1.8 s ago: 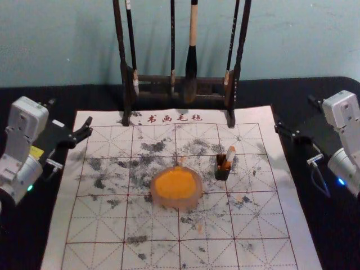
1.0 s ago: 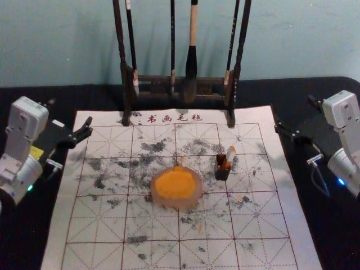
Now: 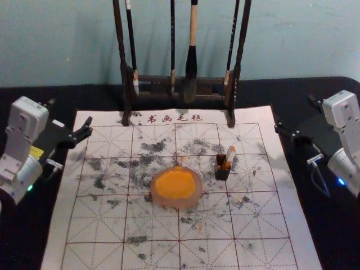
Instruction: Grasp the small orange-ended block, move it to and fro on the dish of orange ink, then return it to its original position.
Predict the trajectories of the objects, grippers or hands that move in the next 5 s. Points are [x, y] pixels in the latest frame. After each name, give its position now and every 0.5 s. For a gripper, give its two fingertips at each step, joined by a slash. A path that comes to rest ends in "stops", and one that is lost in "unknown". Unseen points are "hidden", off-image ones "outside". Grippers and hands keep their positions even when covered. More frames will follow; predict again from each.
small orange-ended block: [228, 161] [228, 161] [228, 161] [228, 161] [228, 161] [228, 161] [228, 161] [228, 161] [229, 160] [228, 159] [228, 150]
robot's right gripper: [276, 115]/[309, 96] [268, 132]/[299, 114] [241, 153]/[268, 136] [220, 150]/[248, 136] [214, 148]/[243, 136] [213, 151]/[242, 139] [214, 150]/[241, 139] [220, 147]/[235, 141] [226, 146]/[231, 144] [225, 145]/[229, 143] [224, 135]/[228, 132]

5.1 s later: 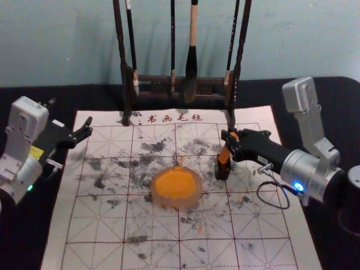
small orange-ended block: [228, 148] [218, 129] [204, 141] [190, 152] [179, 160] [176, 164] [177, 170] [178, 172] [180, 174] [180, 177] [172, 179]
robot's right gripper: [224, 131]/[229, 129] [212, 114]/[216, 110] [188, 131]/[191, 126] [177, 144]/[179, 139] [168, 147]/[170, 142] [165, 151]/[167, 146] [165, 158]/[167, 152] [168, 156]/[170, 151] [172, 160]/[174, 155] [168, 165]/[170, 159] [160, 168]/[162, 163]

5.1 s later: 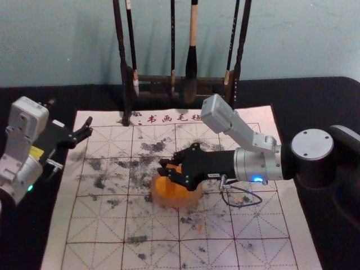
small orange-ended block: [171, 180] [174, 174] [177, 168] [176, 171] [175, 177] [173, 183] [175, 178] [178, 173] [179, 172] [179, 176] [179, 180]
robot's right gripper: [159, 168]/[161, 163] [157, 160]/[159, 155] [165, 154]/[167, 149] [171, 157]/[173, 152] [168, 166]/[170, 161] [160, 171]/[162, 166] [157, 163]/[158, 158] [162, 158]/[164, 153] [170, 157]/[171, 152] [173, 160]/[175, 155] [169, 168]/[171, 163]

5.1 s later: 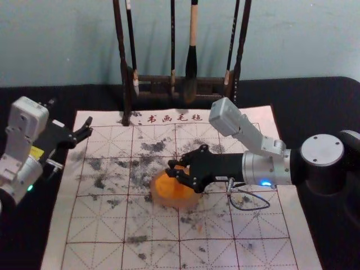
small orange-ended block: [179, 181] [172, 182] [170, 175] [173, 171] [175, 168] [188, 156] [207, 139] [227, 140] [231, 147] [229, 151] [229, 153]
robot's right gripper: [167, 169]/[169, 164] [159, 170]/[160, 164] [157, 163]/[159, 158] [161, 158]/[163, 153] [163, 156]/[166, 151] [169, 143]/[171, 139] [194, 119]/[198, 115] [219, 123]/[223, 120] [224, 131]/[229, 128] [223, 135]/[227, 132] [222, 136]/[227, 133]

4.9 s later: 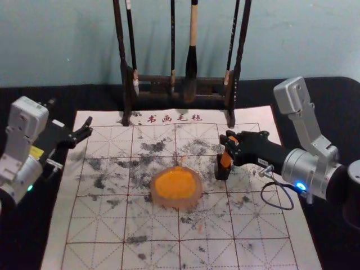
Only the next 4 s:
small orange-ended block: [229, 152] [228, 155] [224, 160] [224, 161] [225, 159] stops
robot's right gripper: [222, 135]/[227, 133] [221, 139]/[225, 137] [217, 144]/[222, 142] [217, 146]/[221, 143] [211, 148]/[225, 139] [206, 149]/[232, 133] [238, 109]/[272, 94] [244, 135]/[276, 121] [245, 133]/[276, 119]

